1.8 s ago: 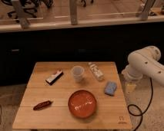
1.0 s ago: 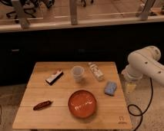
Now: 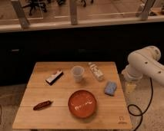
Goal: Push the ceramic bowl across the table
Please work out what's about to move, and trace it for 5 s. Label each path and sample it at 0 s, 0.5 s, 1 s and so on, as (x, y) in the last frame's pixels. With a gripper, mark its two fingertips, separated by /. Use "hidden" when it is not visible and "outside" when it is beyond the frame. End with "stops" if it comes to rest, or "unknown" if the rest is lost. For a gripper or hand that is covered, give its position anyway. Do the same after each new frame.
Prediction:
robot's right gripper: (127, 94)/(122, 76) (127, 94)/(122, 76) (127, 94)/(122, 76) (127, 94)/(122, 76) (127, 94)/(122, 76) (127, 94)/(122, 76) (127, 94)/(122, 76) (122, 96)/(117, 78) (118, 100)/(113, 81) (114, 103)/(108, 84) (112, 105)/(106, 87)

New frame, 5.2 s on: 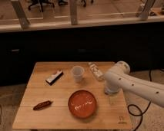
robot's right gripper: (111, 105)/(105, 87) (109, 107)/(102, 89) (107, 107)/(101, 90) (105, 108)/(98, 91) (102, 109)/(96, 93) (100, 110)/(94, 93) (98, 110)/(92, 94) (97, 110)/(91, 94) (96, 110)/(90, 94) stops

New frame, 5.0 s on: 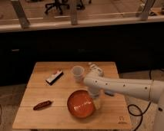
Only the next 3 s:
red-brown ceramic bowl: (81, 104) (81, 104) (81, 104) (81, 104) (80, 105) (79, 107) (78, 107)
robot's right gripper: (97, 109)/(90, 94) (97, 109)/(90, 94) (97, 109)/(89, 94) (98, 109)/(89, 95) (98, 108)/(90, 96) (97, 107)/(91, 98) (92, 102)/(91, 101)

